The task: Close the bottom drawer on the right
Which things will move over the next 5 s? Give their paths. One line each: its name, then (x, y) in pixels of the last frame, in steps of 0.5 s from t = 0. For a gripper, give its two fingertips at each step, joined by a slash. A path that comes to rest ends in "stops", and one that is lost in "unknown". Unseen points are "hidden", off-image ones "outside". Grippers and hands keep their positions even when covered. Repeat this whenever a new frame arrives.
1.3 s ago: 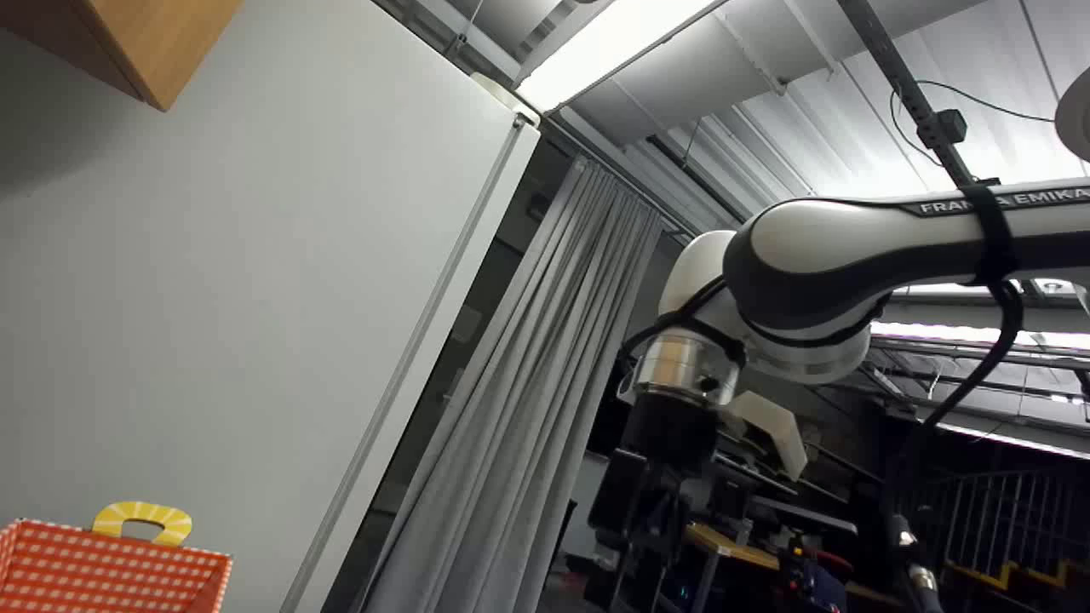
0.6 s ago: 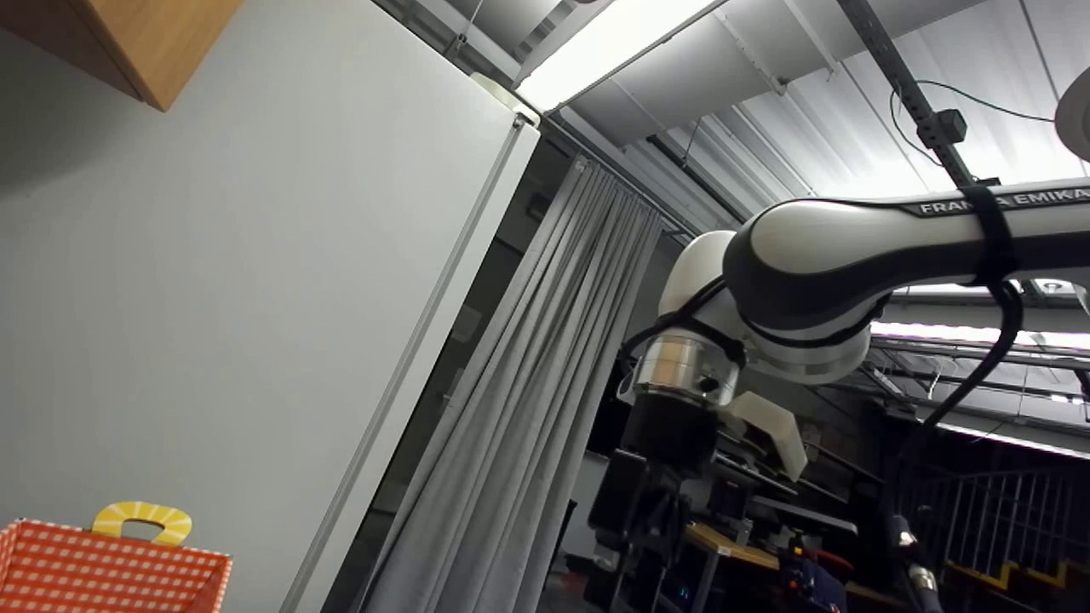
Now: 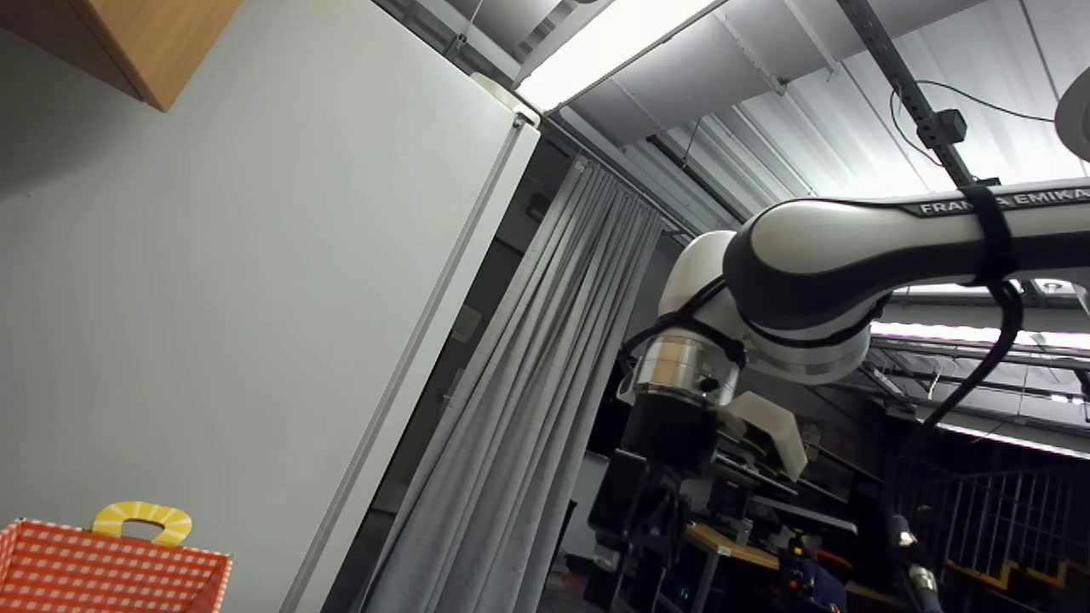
gripper: (639, 607)/(599, 604) outside (616, 608)/(570, 602) (613, 603)/(566, 590) outside outside outside outside outside outside outside

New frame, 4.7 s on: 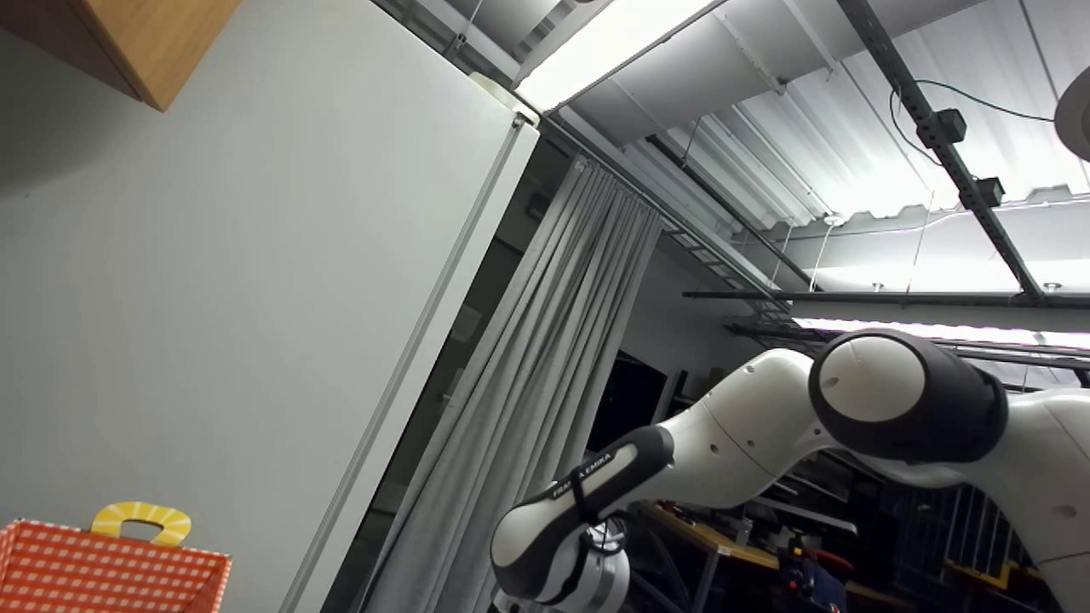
gripper: outside outside outside outside (418, 593)/(417, 593) (454, 608)/(453, 608) outside outside outside outside outside

